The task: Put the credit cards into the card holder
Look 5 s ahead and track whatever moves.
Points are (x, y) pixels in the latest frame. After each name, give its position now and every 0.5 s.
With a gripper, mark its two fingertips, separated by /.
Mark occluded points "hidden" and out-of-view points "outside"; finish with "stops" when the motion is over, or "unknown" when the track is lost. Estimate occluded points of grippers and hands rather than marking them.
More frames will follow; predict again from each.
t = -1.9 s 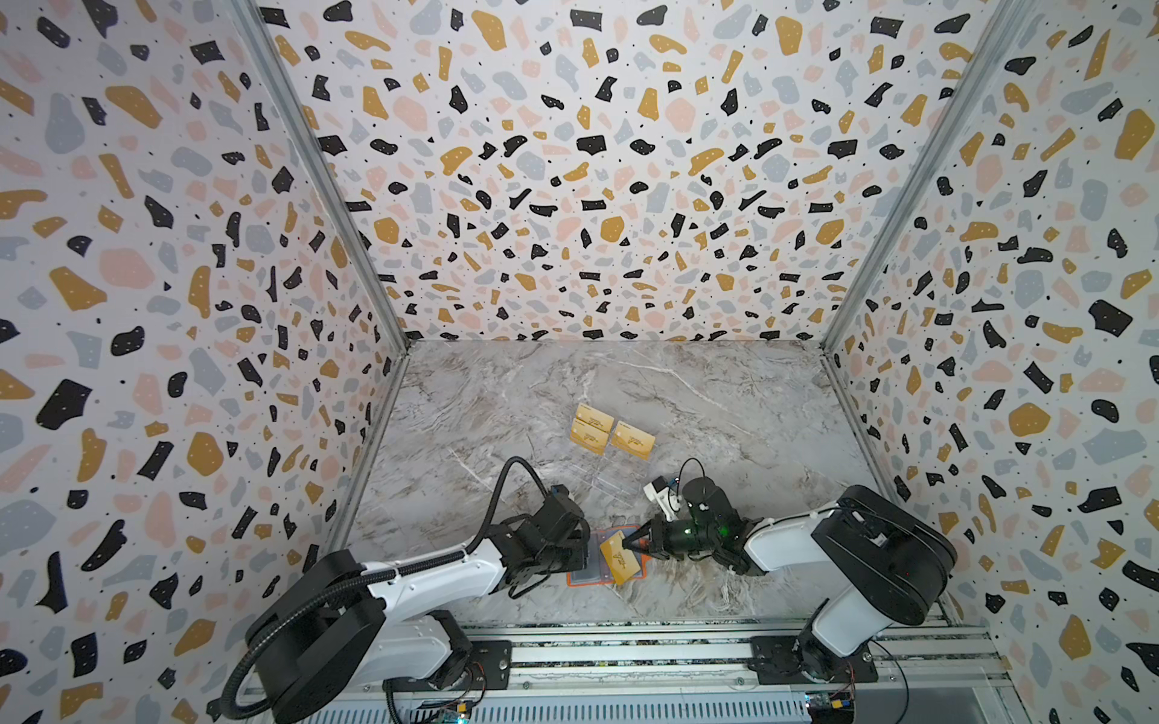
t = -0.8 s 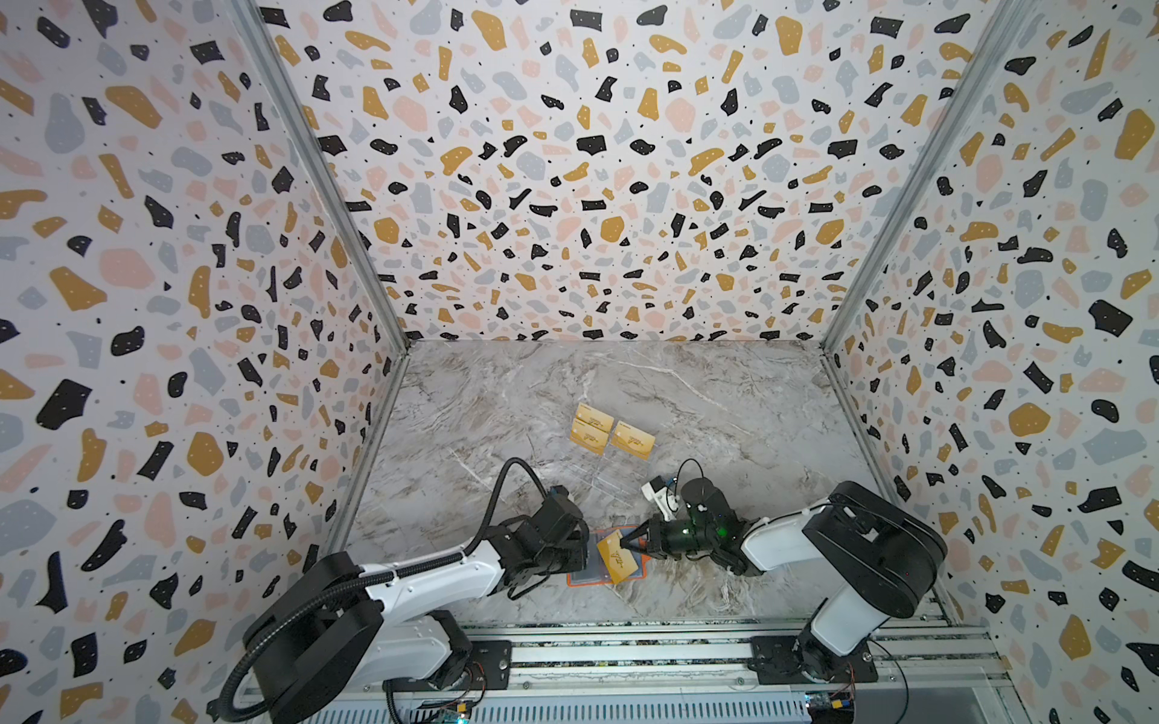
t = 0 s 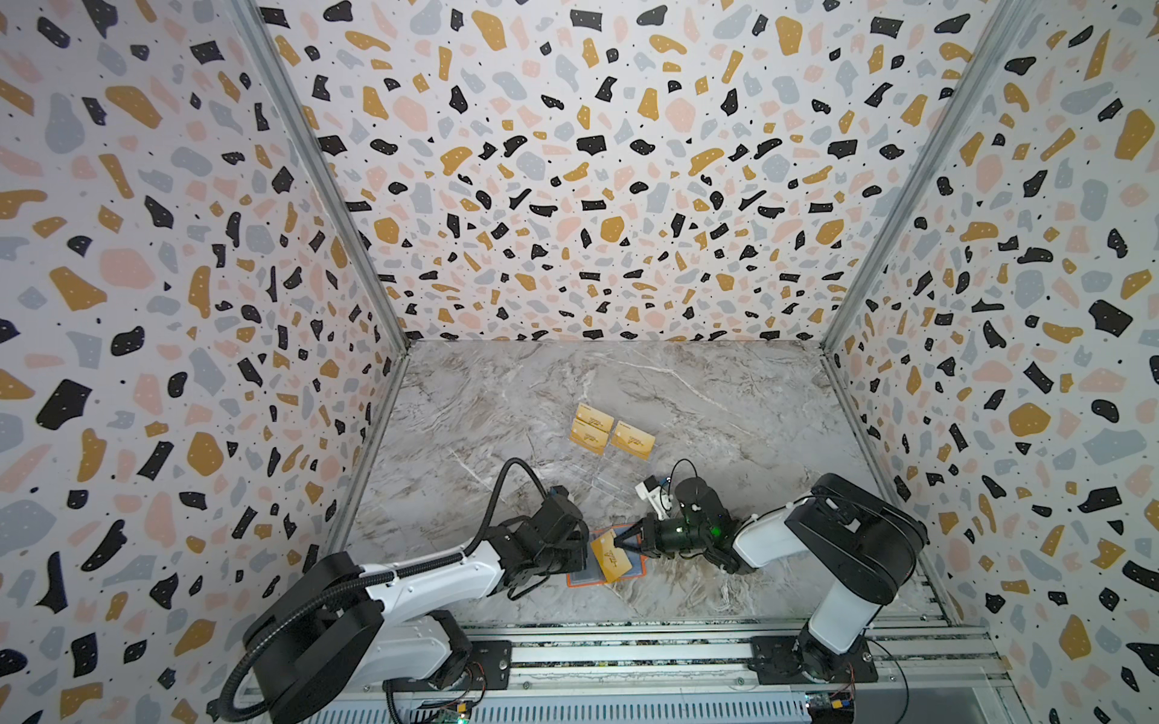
gold credit card: (612, 556) (610, 556) (608, 556) (601, 550) (597, 550) (594, 551) (591, 552) stops
robot's left gripper: (581, 553)/(584, 553) (581, 553)/(584, 552) (581, 553)/(584, 553) (580, 553)/(584, 553) (581, 554)/(585, 554) (570, 543)/(583, 539) (552, 554)/(573, 547) stops
robot's right gripper: (616, 542)/(616, 542) (620, 548)/(620, 548) (611, 543)/(611, 543) (605, 535)/(605, 535) (602, 537)/(603, 537) (601, 542)/(608, 543) (596, 552)/(606, 551) (586, 558)/(597, 557) (578, 560)/(591, 557) (596, 545)/(603, 542) (604, 551)/(606, 550)

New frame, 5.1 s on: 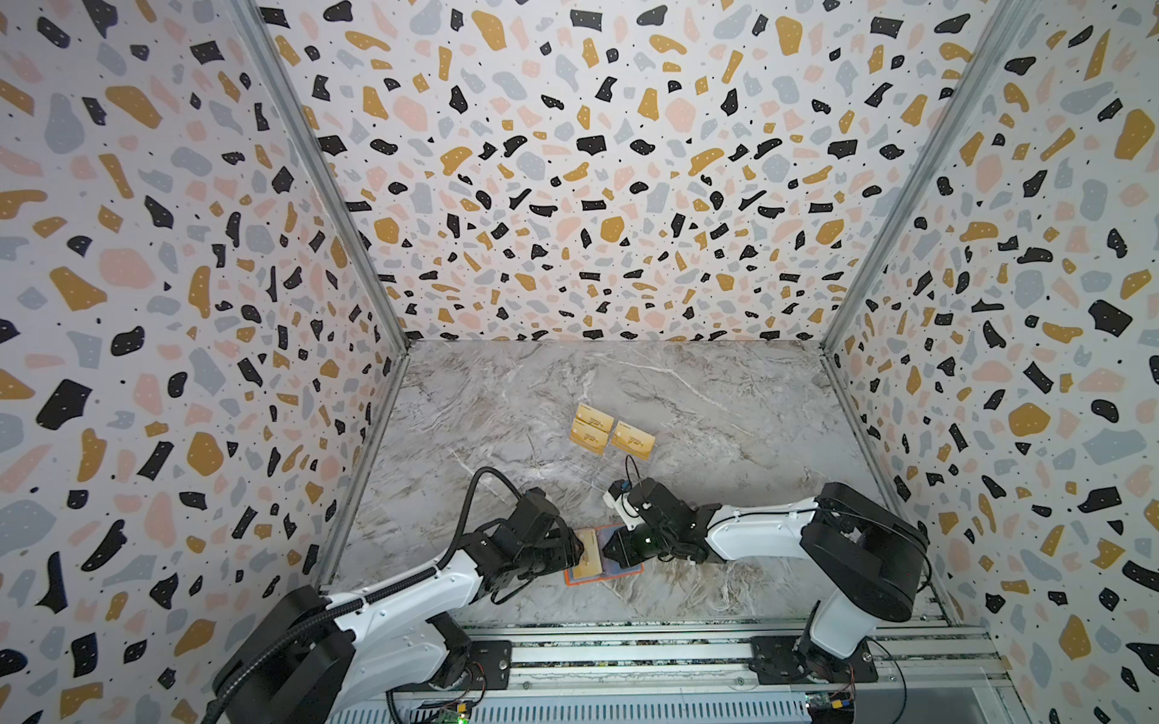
robot's left gripper: (556, 557)/(582, 549) (569, 552)/(593, 543) (581, 549)/(593, 543) (576, 537)/(579, 536) (580, 532)/(600, 529) (604, 533)/(627, 529) (606, 549)/(621, 546) (608, 549)/(620, 546) (597, 531)/(613, 528) (581, 540)/(598, 538) (587, 542)/(603, 541)
robot's right gripper: (605, 551)/(607, 550) (605, 550)/(607, 549) (606, 550)/(608, 549) (623, 539)/(628, 536) (628, 531)/(636, 527) (634, 527)/(640, 525) (627, 520)/(629, 519) (615, 525)/(616, 524) stops

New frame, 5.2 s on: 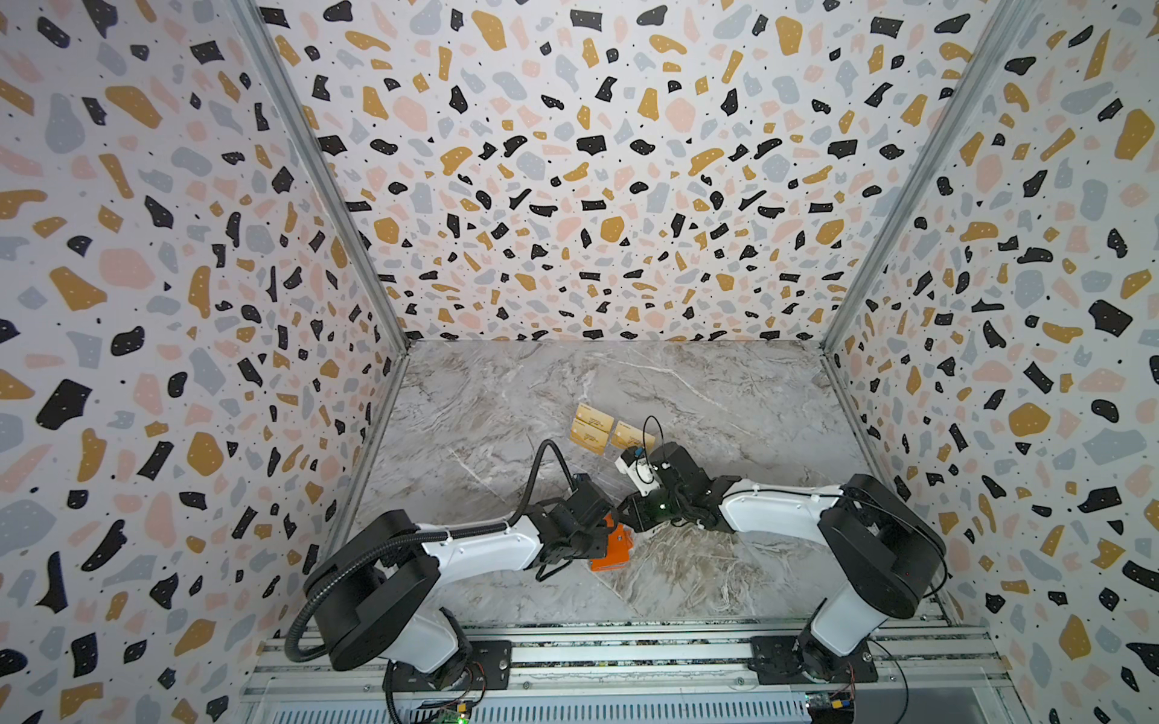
robot's right gripper: (612, 515)/(615, 514) (626, 510)/(635, 507) (629, 536)/(641, 533) (636, 537)/(640, 536) (633, 535)/(634, 535) (628, 537)/(628, 537) (623, 537)/(623, 537) stops

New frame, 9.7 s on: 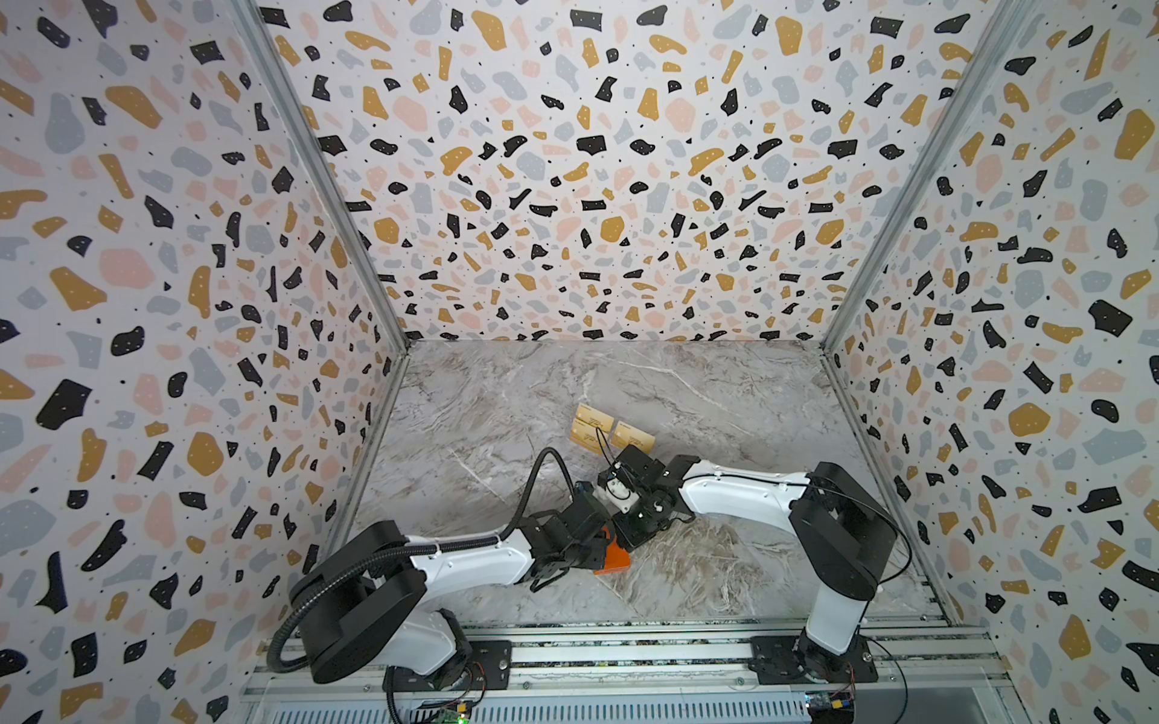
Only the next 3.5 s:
robot's left gripper: (590, 547)/(604, 549) (590, 547)/(604, 549) (590, 547)/(605, 548) (586, 537)/(605, 540) (518, 470)/(567, 466) (421, 489)/(472, 475) (426, 471)/(474, 458) (421, 469)/(469, 453)
robot's right gripper: (618, 545)/(618, 545) (615, 547)/(615, 547) (613, 546)/(614, 546) (605, 514)/(612, 510) (652, 455)/(694, 442) (765, 453)/(813, 454) (757, 450)/(803, 450) (753, 439)/(796, 439)

